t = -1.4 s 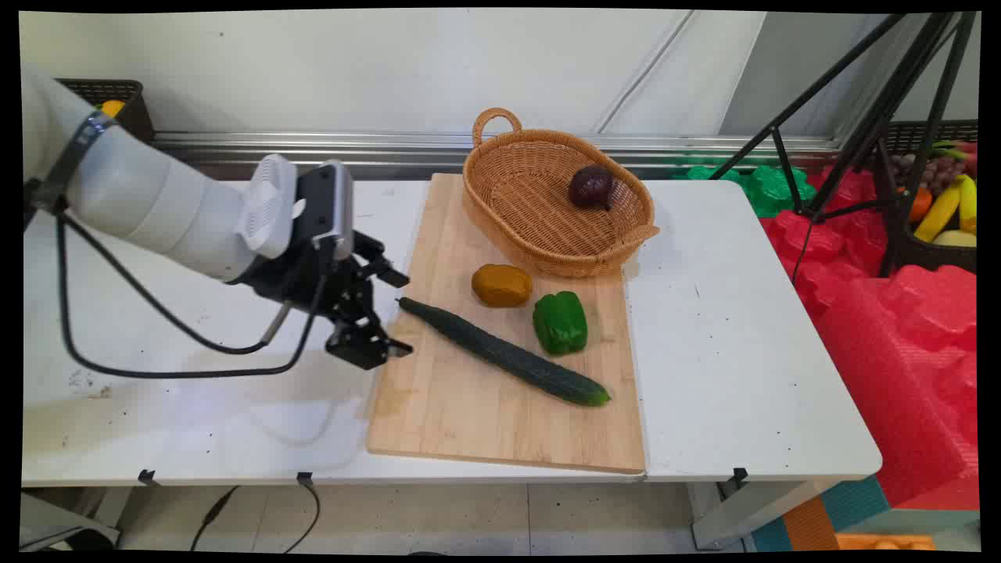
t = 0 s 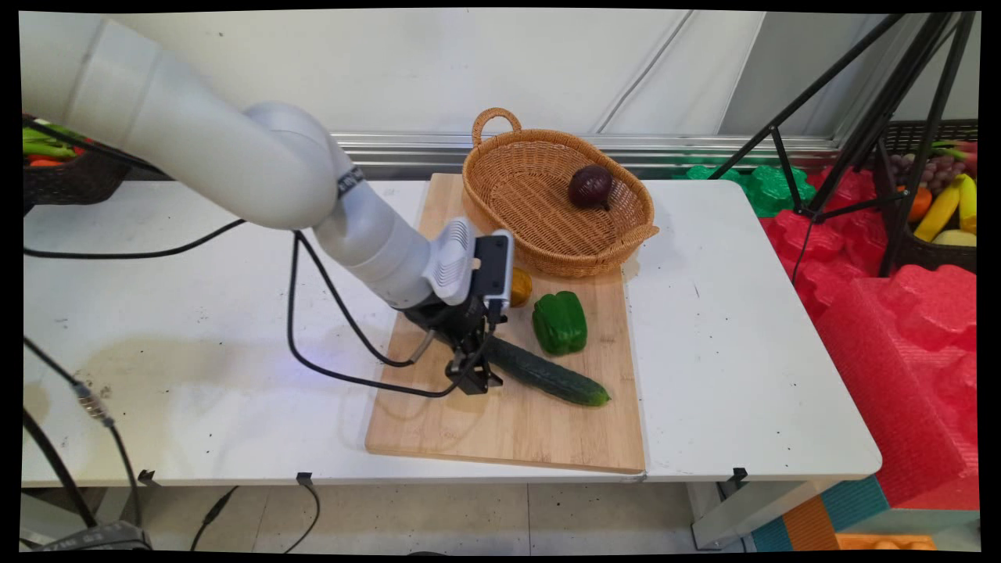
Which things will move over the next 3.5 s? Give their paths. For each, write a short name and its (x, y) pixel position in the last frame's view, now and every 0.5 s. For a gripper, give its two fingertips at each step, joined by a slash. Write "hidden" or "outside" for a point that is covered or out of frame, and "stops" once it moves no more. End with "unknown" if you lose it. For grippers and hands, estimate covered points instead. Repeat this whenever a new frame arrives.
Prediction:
dark green cucumber: (502, 353) (501, 354) (491, 363) (484, 303) (484, 229) (486, 150) (483, 123) (482, 119)
black two-finger robot gripper: (504, 321)/(500, 383) (509, 337)/(494, 383) (494, 349)/(482, 380) (485, 290)/(476, 320) (482, 217)/(482, 243) (483, 137)/(493, 159) (484, 111)/(493, 136) (486, 110)/(492, 137)

